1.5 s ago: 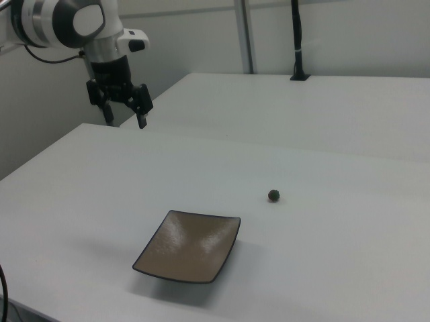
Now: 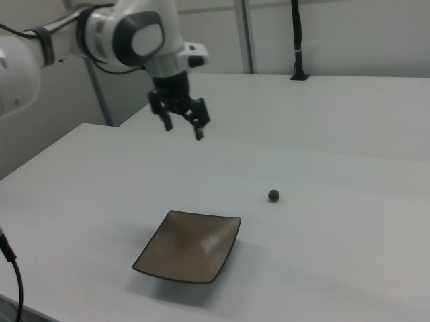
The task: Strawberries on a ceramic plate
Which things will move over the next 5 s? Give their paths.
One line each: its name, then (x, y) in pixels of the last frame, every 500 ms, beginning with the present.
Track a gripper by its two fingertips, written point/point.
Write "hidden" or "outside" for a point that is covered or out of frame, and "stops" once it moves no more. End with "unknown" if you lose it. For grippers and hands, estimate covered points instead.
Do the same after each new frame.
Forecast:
small red and green strawberry: (273, 196) (273, 196) (273, 196) (273, 196) (273, 196) (273, 194) (266, 186) (235, 199) (204, 211) (178, 224) (187, 231)
gripper: (199, 139)/(171, 131) (254, 156)/(228, 147) (274, 169)/(249, 161) (282, 183)/(257, 175) (286, 194)/(264, 187) (280, 194)/(272, 191) (275, 183)/(266, 180) (241, 172)/(231, 169) (193, 195)/(183, 191) (188, 225)/(177, 222) (195, 236)/(181, 232)

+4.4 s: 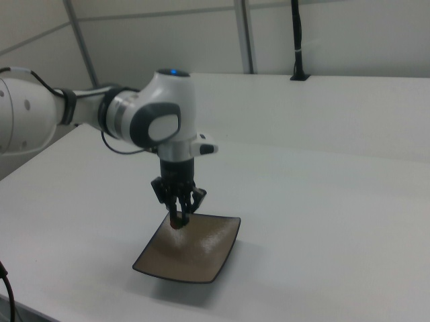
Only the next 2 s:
small red and green strawberry: (177, 223) (186, 230) (196, 238) (192, 245) (182, 250)
gripper: (186, 223)/(176, 219) (194, 236)/(182, 233) (203, 221)/(172, 214) (179, 155)/(148, 149) (142, 126)/(113, 120)

